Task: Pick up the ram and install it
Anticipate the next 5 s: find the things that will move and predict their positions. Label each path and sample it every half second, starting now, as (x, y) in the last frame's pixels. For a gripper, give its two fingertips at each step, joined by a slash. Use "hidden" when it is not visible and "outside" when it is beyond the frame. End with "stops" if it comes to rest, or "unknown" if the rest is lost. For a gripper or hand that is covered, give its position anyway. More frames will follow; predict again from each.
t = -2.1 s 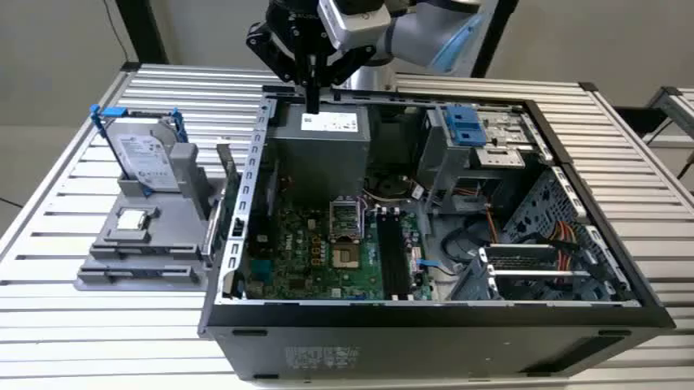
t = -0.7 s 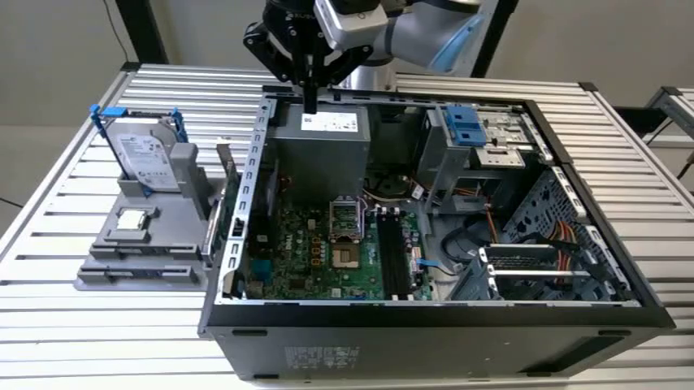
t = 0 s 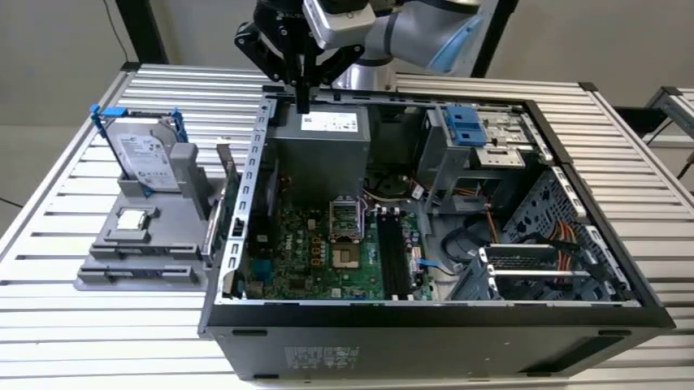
gripper: (304, 109)/(304, 109) (299, 109)/(299, 109) (293, 108)/(293, 108) (286, 108)/(286, 108) (282, 108)/(282, 108) (277, 108)/(277, 108) (273, 108)/(273, 108) (270, 108)/(270, 108) (266, 108)/(266, 108) (263, 107)/(263, 107) (260, 107)/(260, 107)

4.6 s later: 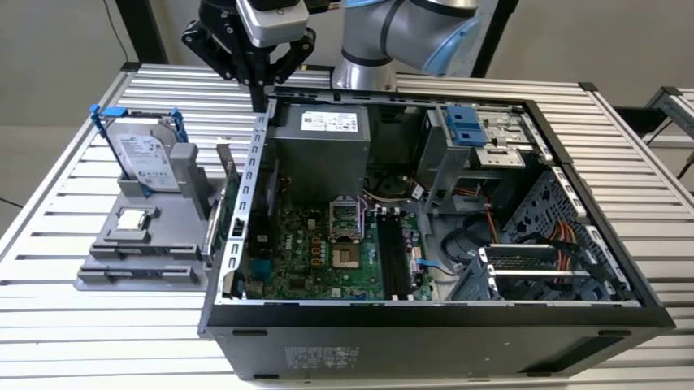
gripper: (262, 107)/(262, 107) (259, 107)/(259, 107) (256, 107)/(256, 107) (252, 107)/(252, 107) (249, 107)/(249, 107) (246, 107)/(246, 107) (242, 107)/(242, 107) (239, 107)/(239, 107) (236, 107)/(236, 107) (232, 106)/(232, 106) (229, 106)/(229, 106)

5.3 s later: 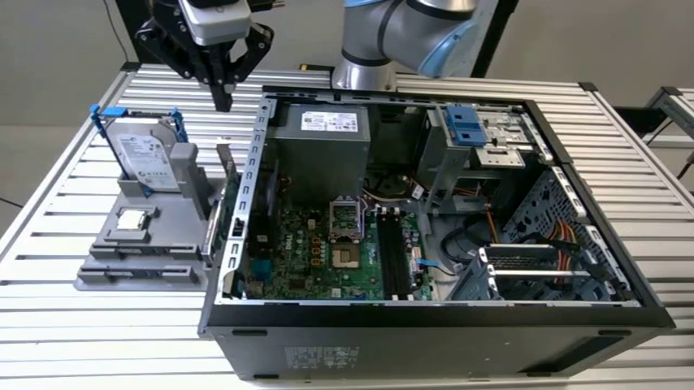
gripper: (226, 106)/(226, 106) (222, 106)/(222, 106) (218, 106)/(218, 106) (214, 106)/(214, 106) (210, 106)/(210, 106) (203, 106)/(203, 106) (197, 105)/(197, 105) (193, 105)/(193, 105) (188, 105)/(188, 105) (183, 105)/(183, 105) (178, 105)/(178, 105)

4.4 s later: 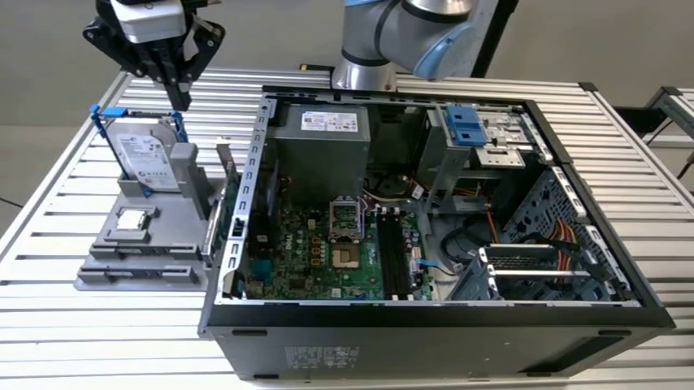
gripper: (184, 105)/(184, 105) (179, 105)/(179, 105) (173, 105)/(173, 105) (167, 104)/(167, 104) (162, 104)/(162, 104) (157, 104)/(157, 104) (152, 104)/(152, 104) (146, 104)/(146, 104) (139, 104)/(139, 104) (133, 103)/(133, 103) (126, 103)/(126, 103)

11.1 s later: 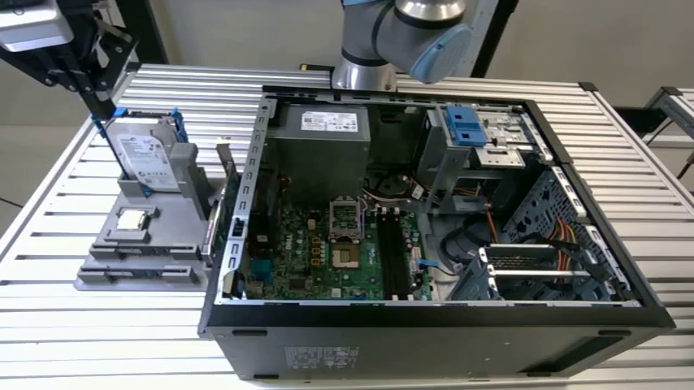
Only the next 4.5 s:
gripper: (107, 114)/(107, 114) (105, 116)/(105, 116) (104, 118)/(104, 118) (102, 121)/(102, 121) (101, 123)/(101, 123) (99, 125)/(99, 125) (98, 127)/(98, 127) (97, 129)/(97, 129) stops

